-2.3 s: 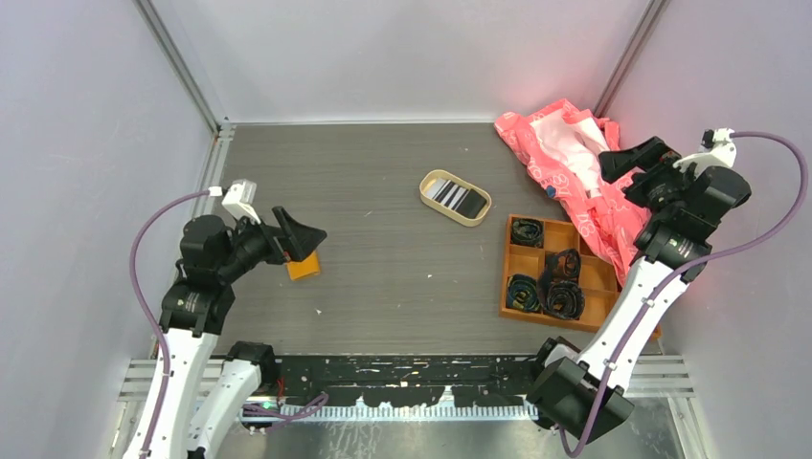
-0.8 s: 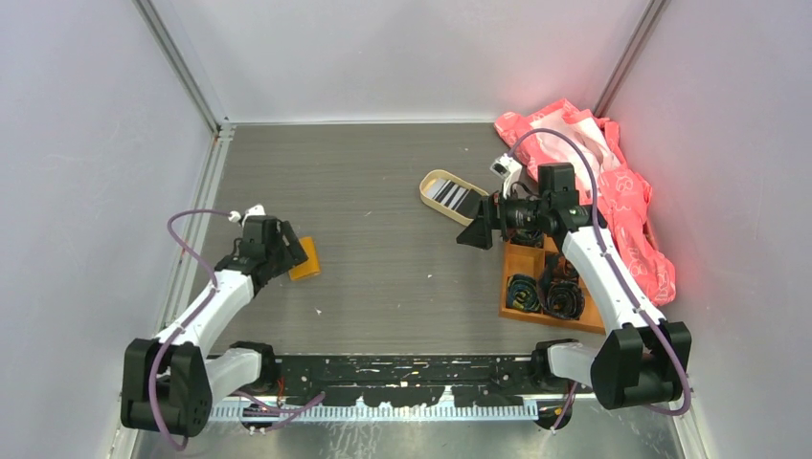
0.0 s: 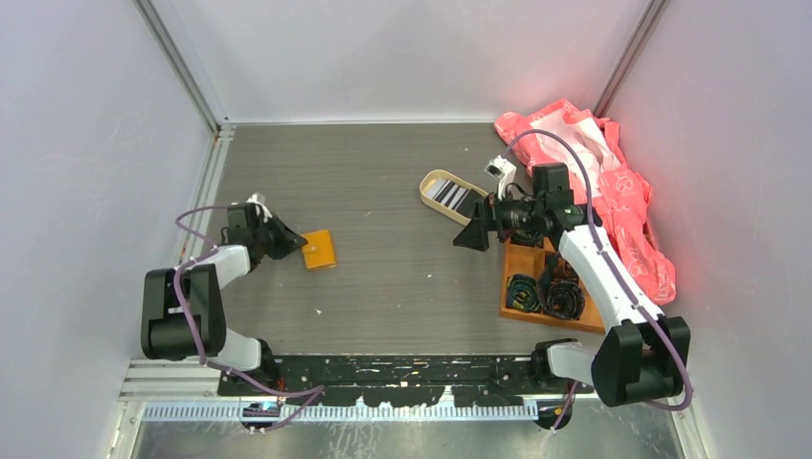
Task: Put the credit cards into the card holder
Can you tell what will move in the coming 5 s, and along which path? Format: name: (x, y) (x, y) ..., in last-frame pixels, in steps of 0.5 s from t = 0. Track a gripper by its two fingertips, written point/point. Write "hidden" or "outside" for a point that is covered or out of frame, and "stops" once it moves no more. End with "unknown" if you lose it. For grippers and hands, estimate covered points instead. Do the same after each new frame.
orange card holder: (318, 249) (374, 266) (403, 262) (415, 260) (419, 258) (423, 260) (426, 264) (426, 263) (424, 265) stops
robot's left gripper: (304, 242)/(305, 242) (362, 254)/(363, 254) (395, 245)/(395, 245) (406, 244)/(406, 244) (371, 241)/(383, 241) (405, 263)/(423, 267) (411, 260)/(424, 264) (417, 258)/(418, 259) (386, 261)/(387, 261) (369, 273)/(391, 278) (384, 268)/(404, 275)
robot's right gripper: (454, 241)/(471, 228) (427, 264)/(442, 252) (414, 250)/(428, 244) (415, 248)/(417, 247) (418, 246)/(420, 246) (421, 253)/(424, 253) (421, 252)/(423, 252) (422, 249)/(425, 249) (421, 254)/(424, 253) (418, 259)/(420, 258) (418, 261)/(420, 260)

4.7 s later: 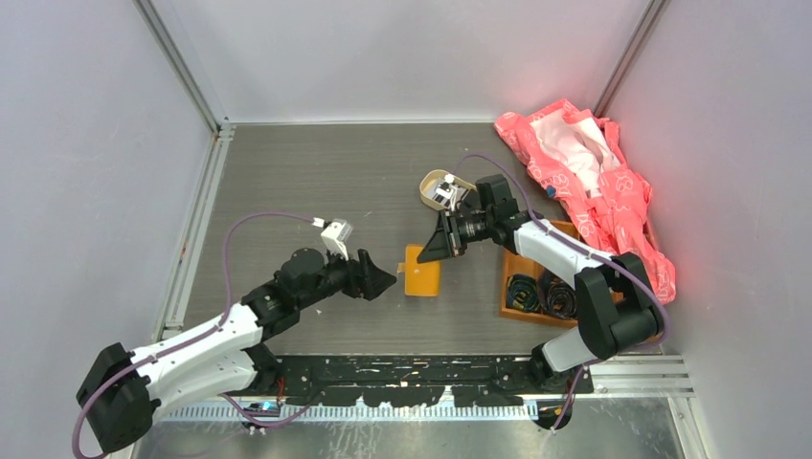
orange card holder: (422, 270) (422, 271) (424, 273) (423, 274) (424, 270) (409, 286) (404, 279) (393, 286) (406, 281) (413, 276) (412, 275)
robot's left gripper: (375, 270)/(395, 277) (387, 258)/(409, 263) (392, 264)/(403, 267) (398, 273)/(403, 274) (400, 272)/(401, 272) (404, 278)/(405, 278) (382, 287)/(383, 287) (359, 309)/(360, 309) (374, 297)/(375, 297) (380, 292)/(381, 292) (381, 292)/(383, 292)
robot's right gripper: (418, 260)/(420, 259) (418, 261)/(420, 260) (419, 263)/(420, 262) (418, 263)/(420, 262) (418, 261)/(424, 258) (423, 262)/(442, 257) (423, 263)/(437, 258) (417, 272)/(430, 269) (416, 277)/(424, 275) (425, 270)/(436, 266) (424, 274)/(430, 273)

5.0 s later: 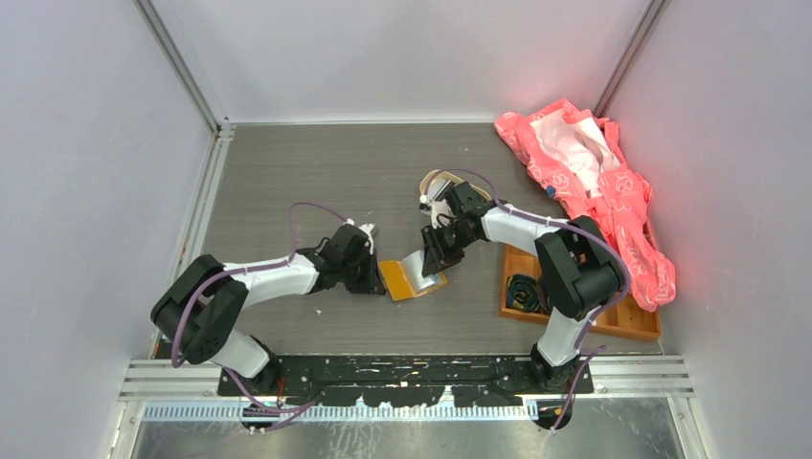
robot's left gripper: (381, 292)/(383, 292) (384, 290)/(386, 290) (364, 296)/(375, 296) (382, 277)/(386, 276) (398, 277)/(401, 277) stops
robot's right gripper: (423, 275)/(428, 273) (411, 273)/(417, 273) (403, 290)/(412, 289) (399, 291)/(412, 288) (414, 282)/(419, 280) (429, 274)/(439, 268) (428, 280)/(432, 277) (416, 278)/(423, 276) (413, 274)/(417, 273) stops

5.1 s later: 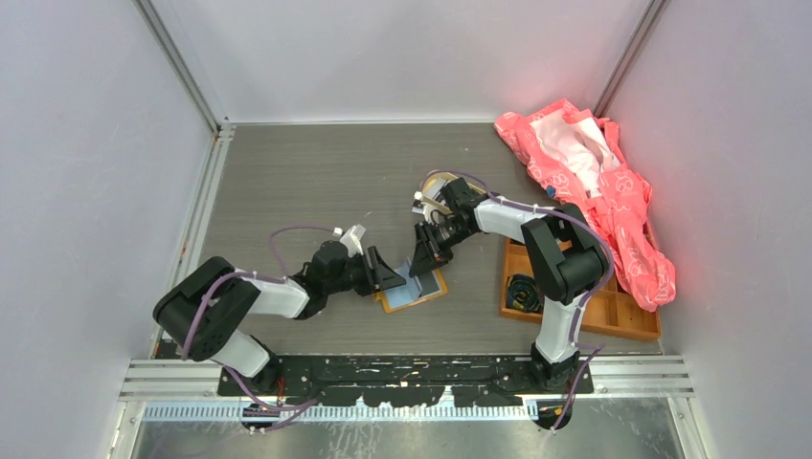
beige oval tray of cards: (454, 198) (454, 198) (454, 198) (454, 198) (454, 198) (452, 199) (435, 207) (418, 214) (407, 218) stops
robot's left gripper: (395, 283)/(404, 279) (386, 277)/(395, 275) (389, 276)/(394, 275) (376, 227)/(402, 233) (399, 210)/(421, 215) (401, 213)/(417, 218) (401, 214)/(416, 218) (385, 216)/(407, 216) (385, 215)/(411, 214) (389, 217)/(415, 214) (401, 216)/(415, 210)
robot's right gripper: (410, 275)/(413, 276) (416, 280)/(421, 279) (432, 263)/(444, 255) (464, 159)/(487, 154) (471, 195)/(495, 195) (483, 206)/(487, 206) (440, 207)/(443, 206) (439, 201)/(452, 196) stops

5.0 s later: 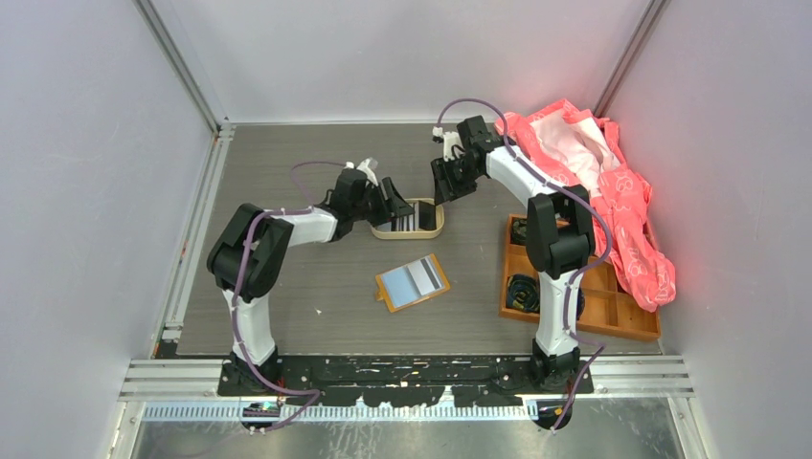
black credit card: hidden hidden hidden hidden hidden (393, 216) (387, 212) (395, 232) (403, 253) (409, 264) (413, 266)
robot's left gripper: (401, 216)/(415, 211) (410, 217)/(423, 211) (414, 220)/(426, 214) (407, 217)/(417, 213) (400, 217)/(407, 215) (395, 217)/(396, 217) (388, 212)/(389, 212) (390, 223)/(391, 223) (405, 261)/(406, 261) (411, 264)/(411, 265) (414, 265)/(414, 266)
robot's right gripper: (435, 204)/(448, 200) (434, 204)/(446, 200) (434, 204)/(446, 201) (434, 204)/(446, 201) (434, 204)/(446, 201) (433, 204)/(446, 201) (431, 208)/(456, 198) (445, 214)/(460, 199) (428, 257)/(430, 238) (420, 265)/(420, 258) (419, 262)/(419, 262)

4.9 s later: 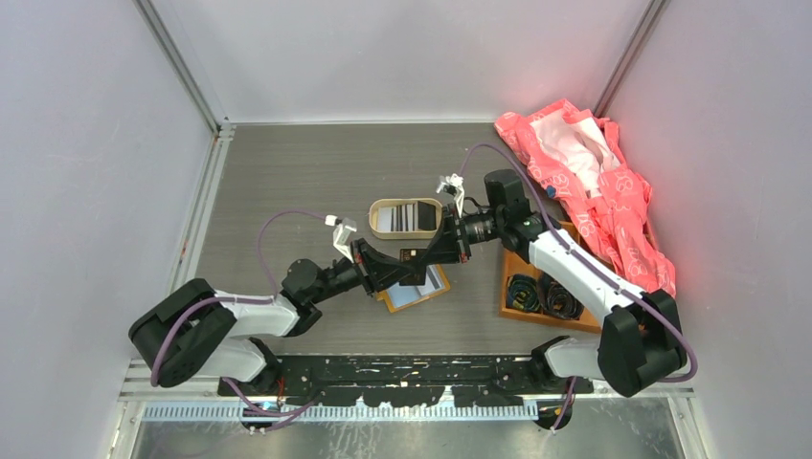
black credit card: (412, 266) (419, 265) (424, 266) (424, 272) (421, 276) (419, 275) (417, 278) (414, 285) (411, 285) (410, 285) hidden
robot's left gripper: (414, 265)/(414, 266) (397, 266)/(404, 272) (370, 275)/(385, 280) (366, 292)/(383, 294) (373, 289)/(387, 290) (375, 286)/(388, 287) (376, 285)/(389, 286) (377, 284)/(389, 285) (378, 284)/(391, 285) (387, 278)/(400, 282) (426, 283)/(439, 288)
robot's right gripper: (419, 262)/(419, 262) (420, 261)/(420, 261) (431, 263)/(431, 263) (429, 269)/(429, 269) (426, 272)/(426, 272) (424, 270)/(424, 270) (423, 274)/(423, 274) (421, 280)/(421, 280) (415, 281)/(416, 281) stops

